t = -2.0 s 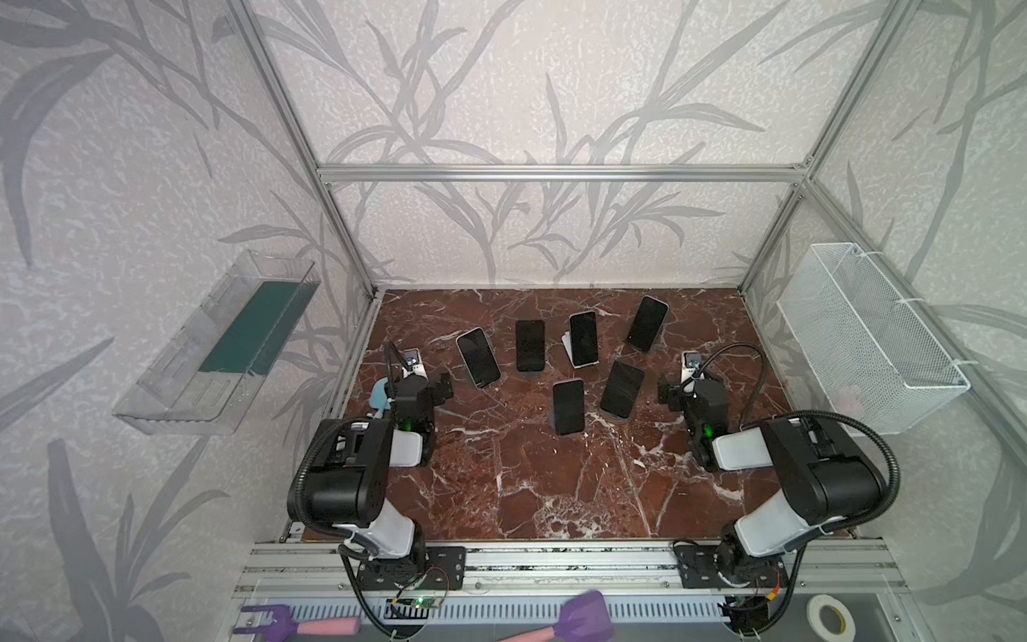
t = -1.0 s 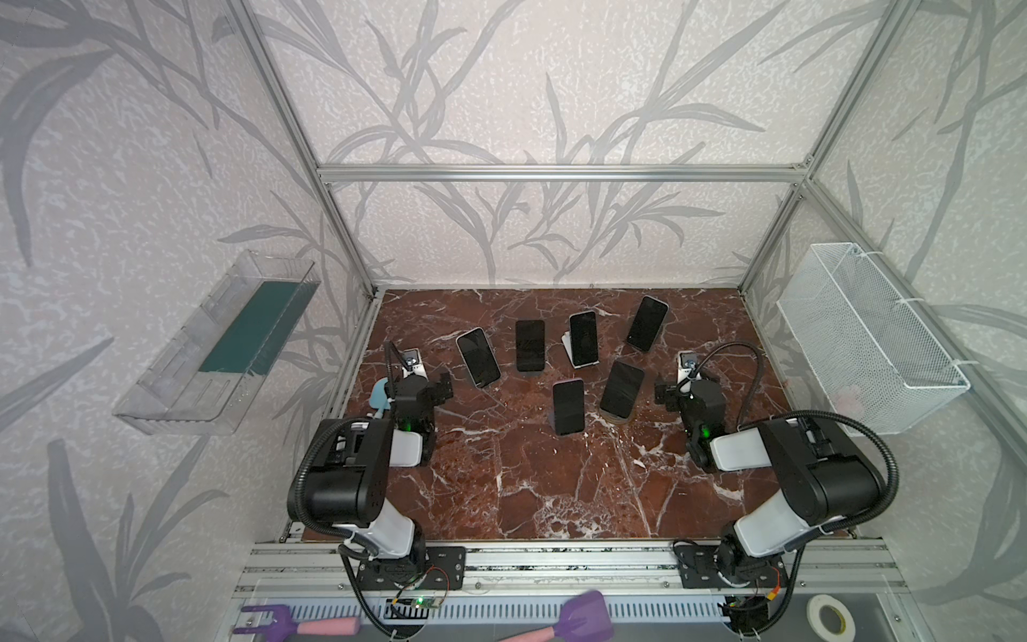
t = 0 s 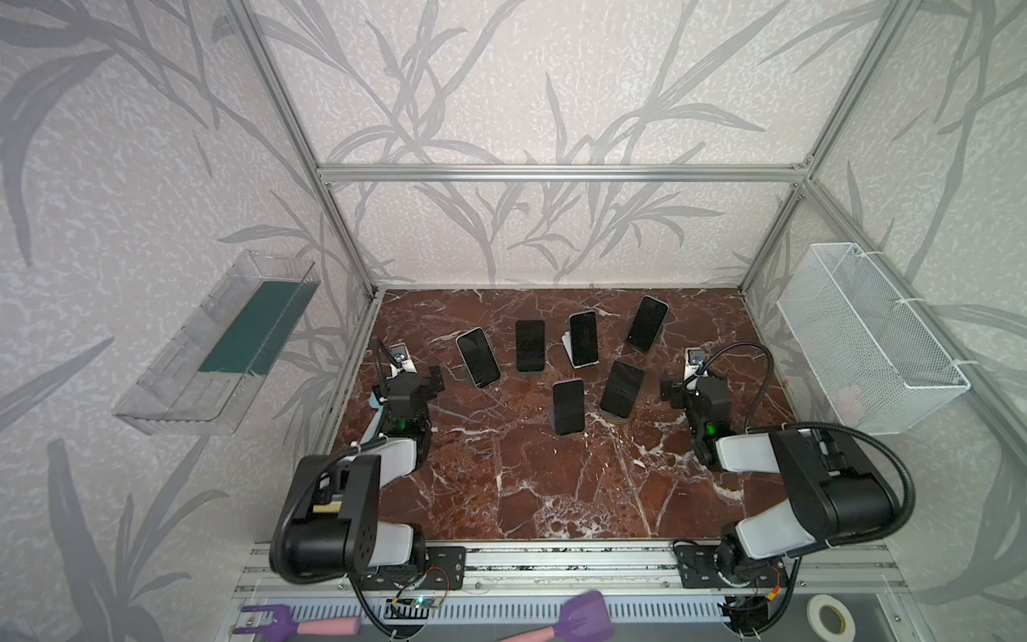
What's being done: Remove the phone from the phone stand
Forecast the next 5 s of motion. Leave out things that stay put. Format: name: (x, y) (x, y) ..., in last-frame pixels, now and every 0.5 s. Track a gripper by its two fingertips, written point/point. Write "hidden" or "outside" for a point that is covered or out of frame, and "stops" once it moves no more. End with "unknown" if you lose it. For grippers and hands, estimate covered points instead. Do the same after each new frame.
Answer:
robot's left gripper: (387, 370)/(427, 360) (359, 342)/(403, 323) (364, 340)/(404, 319) (401, 337)/(442, 315) (442, 330)/(480, 310) (452, 331)/(488, 318) (459, 350)/(494, 336) (458, 357)/(492, 343) (459, 359)/(494, 346) (463, 364)/(496, 352) (463, 365)/(494, 354)
robot's right gripper: (668, 371)/(707, 370) (702, 330)/(748, 338) (706, 345)/(742, 360) (703, 347)/(738, 361) (702, 351)/(736, 366) (698, 352)/(732, 367) stops

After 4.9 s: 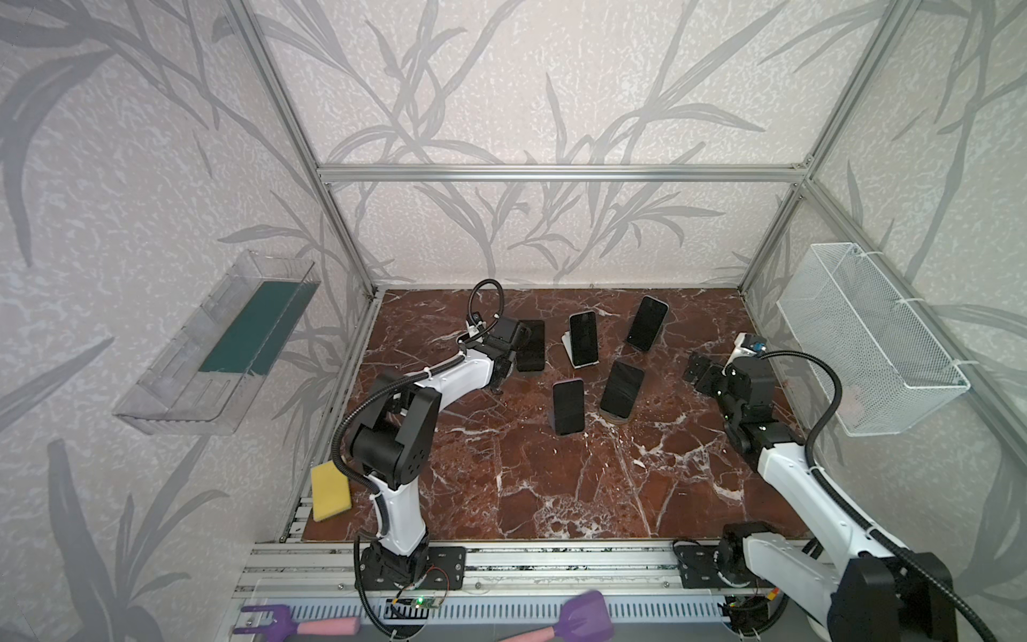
robot's left gripper: (464, 363)/(495, 352) (464, 361)/(494, 352) (463, 360)/(492, 352) (466, 358)/(491, 352) (467, 354)/(493, 349) (462, 340)/(490, 336) (421, 340)/(450, 332) (410, 352)/(437, 344) (415, 359)/(440, 352) (421, 366)/(445, 358) (422, 364)/(446, 358)

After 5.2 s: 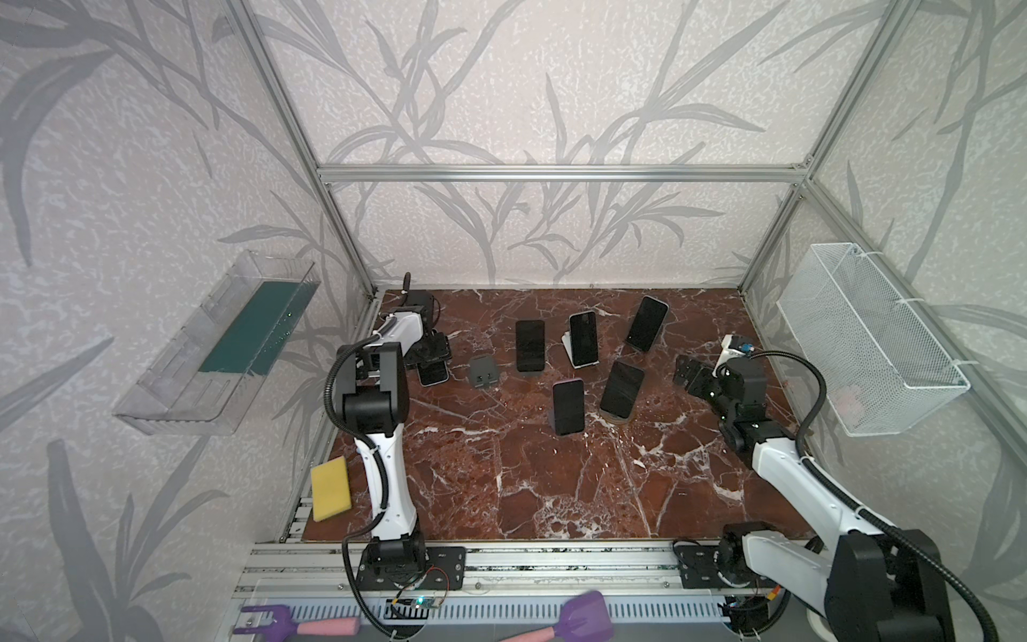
robot's left gripper: (421, 365)/(445, 358) (421, 368)/(445, 362) (426, 371)/(450, 364) (434, 377)/(460, 372) (433, 380)/(462, 375) (422, 361)/(453, 356) (459, 370)/(495, 362) (468, 368)/(500, 360) (473, 364)/(496, 360) (471, 363)/(491, 360) (456, 320)/(478, 317)

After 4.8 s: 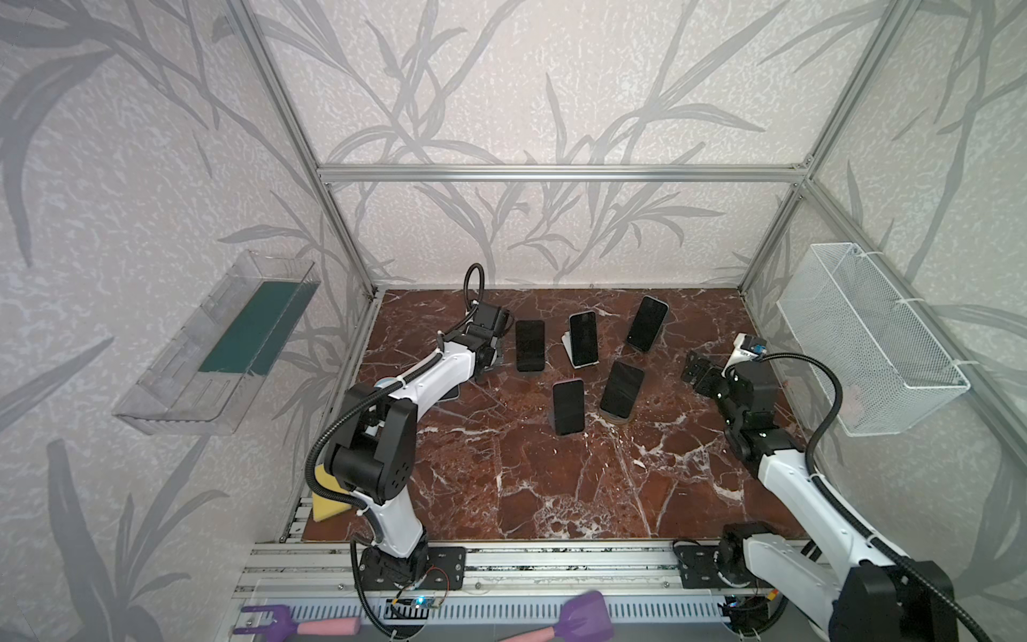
dark grey phone stand: (480, 360) hidden (412, 347) (410, 347) hidden hidden hidden hidden hidden hidden hidden
robot's left gripper: (468, 350)/(489, 347) (404, 315)/(425, 308) (398, 341)/(417, 333) (392, 347)/(419, 334) (386, 315)/(417, 299) (452, 329)/(481, 317) (458, 324)/(481, 308) (446, 322)/(461, 302) stops
robot's right gripper: (691, 352)/(727, 367) (689, 353)/(725, 367) (686, 356)/(721, 369) (684, 356)/(719, 369) (679, 358)/(710, 372) (647, 389)/(681, 391) (587, 392)/(626, 381) (556, 387)/(598, 380) (546, 383)/(587, 377) stops

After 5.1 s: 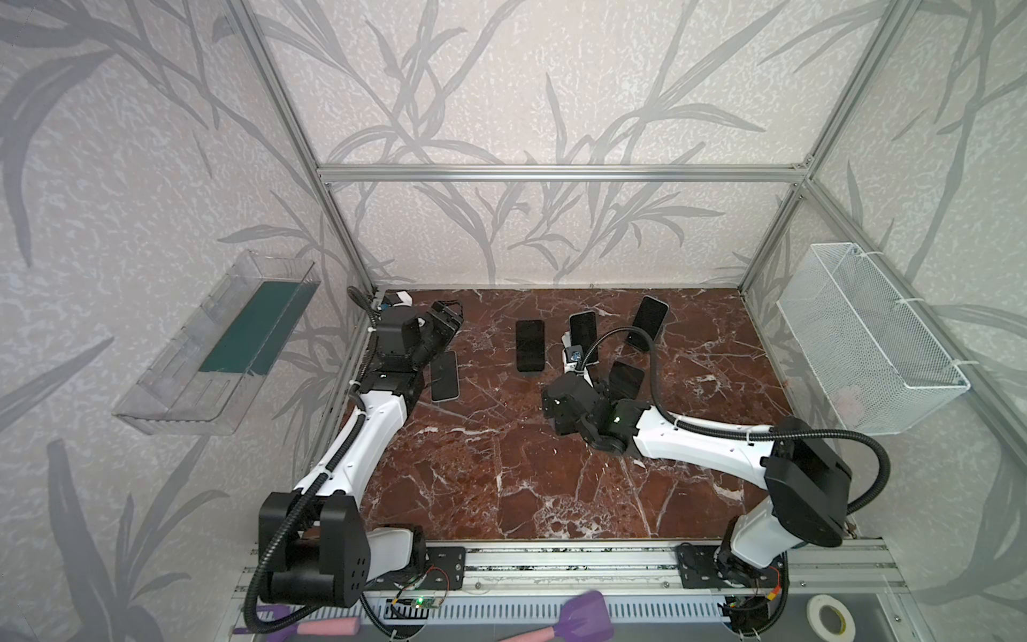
black phone: (568, 406) (568, 406) (568, 406) (567, 402) (554, 388) (505, 388) (470, 392) (472, 385) stops
robot's left gripper: (448, 321)/(460, 302) (448, 321)/(460, 302) (449, 321)/(461, 302) (448, 320)/(460, 302) (417, 319)/(428, 299) (398, 327)/(409, 305) (390, 331)/(399, 309) stops
robot's right gripper: (548, 387)/(587, 381) (548, 389)/(581, 382) (550, 393)/(578, 385) (550, 389)/(579, 379) (539, 370)/(569, 359) (483, 371)/(513, 357) (449, 379)/(477, 366) (449, 365)/(477, 357) (460, 360)/(487, 355) (460, 357)/(486, 353) (459, 368)/(485, 363)

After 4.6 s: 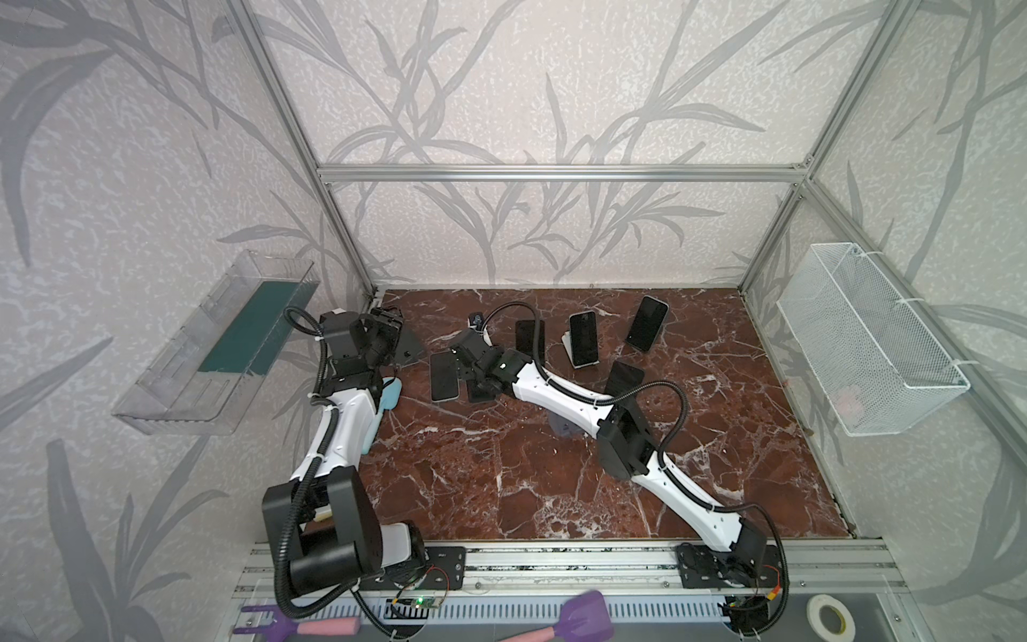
robot's left gripper: (392, 328)/(397, 307) (394, 325)/(398, 304) (398, 326)/(402, 305) (399, 325)/(402, 305) (398, 325)/(402, 304) (397, 324)/(401, 304) (397, 324)/(401, 304) (398, 324)/(401, 304) (398, 324)/(402, 304) (401, 322)/(404, 302) (472, 314)/(479, 296)
robot's right gripper: (459, 357)/(486, 353) (460, 370)/(485, 365) (463, 375)/(487, 370) (458, 366)/(485, 364) (464, 373)/(492, 364) (473, 424)/(501, 402) (477, 420)/(504, 399) (477, 404)/(503, 386) (477, 391)/(504, 374) (483, 418)/(511, 393) (554, 404)/(590, 390)

